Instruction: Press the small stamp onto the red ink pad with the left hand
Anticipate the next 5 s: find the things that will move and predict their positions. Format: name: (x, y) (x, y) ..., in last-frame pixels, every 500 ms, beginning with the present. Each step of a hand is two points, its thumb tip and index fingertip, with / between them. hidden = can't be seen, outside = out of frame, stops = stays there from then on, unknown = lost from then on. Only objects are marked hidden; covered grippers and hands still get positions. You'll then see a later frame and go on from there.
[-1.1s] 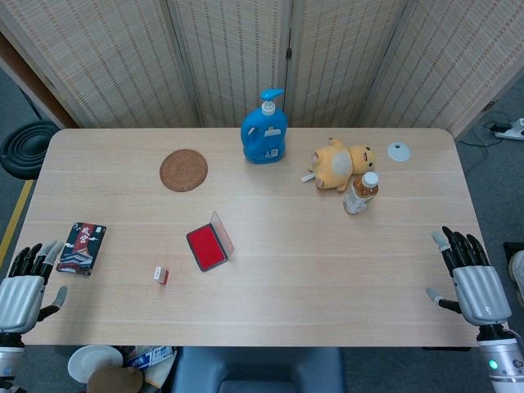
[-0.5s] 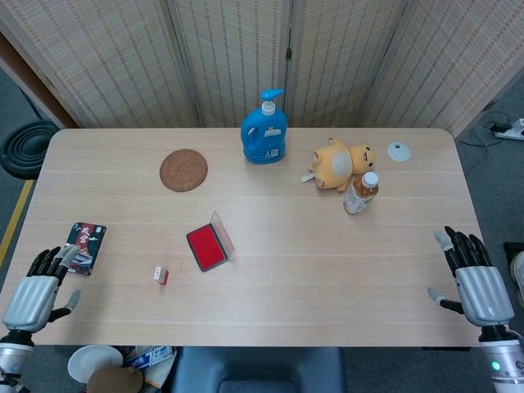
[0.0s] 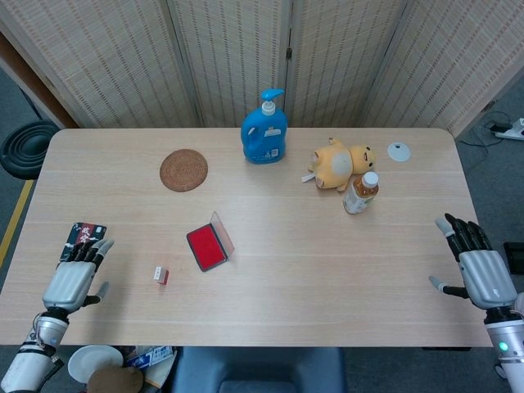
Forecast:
small white and red stamp: (161, 276) (161, 276) (161, 276) (161, 276) (161, 276) (161, 276) (161, 276) (161, 279) (162, 272) (173, 256) hidden
left robot hand: (107, 283)/(112, 241) (134, 280)/(140, 248) (157, 269)/(159, 255) (156, 272)/(159, 256) (157, 272)/(159, 258) (159, 273)/(161, 261) (160, 275)/(163, 265) (158, 279)/(161, 268) (160, 273)/(163, 262) (172, 258)/(177, 246) (187, 251)/(193, 239)
right robot hand: (431, 278)/(437, 219) (431, 272)/(436, 214) (434, 269)/(440, 210) (436, 270)/(443, 210) (436, 271)/(443, 211) (437, 271)/(444, 212) (439, 272)/(446, 212) (440, 271)/(449, 211) (441, 270)/(450, 210) (447, 265)/(458, 205) (452, 264)/(464, 203)

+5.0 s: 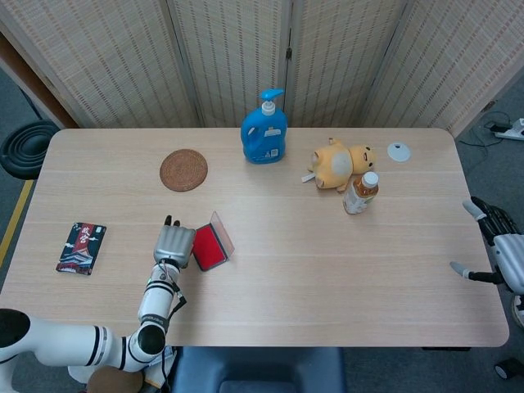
left robot hand: (187, 251)/(193, 239) (197, 249)/(202, 237) (201, 250)/(206, 239) (200, 251)/(205, 241) (191, 252)/(197, 241) (168, 257)/(172, 246) (159, 261)/(163, 248) (158, 264)/(162, 251) (160, 266)/(165, 245) (154, 266)/(159, 228) (98, 274)/(88, 230)
right robot hand: (452, 264)/(464, 203) (458, 265)/(472, 203) (461, 265)/(475, 203) (461, 266)/(475, 204) (459, 267)/(473, 205) (452, 269)/(462, 209) (446, 270)/(454, 210) stops

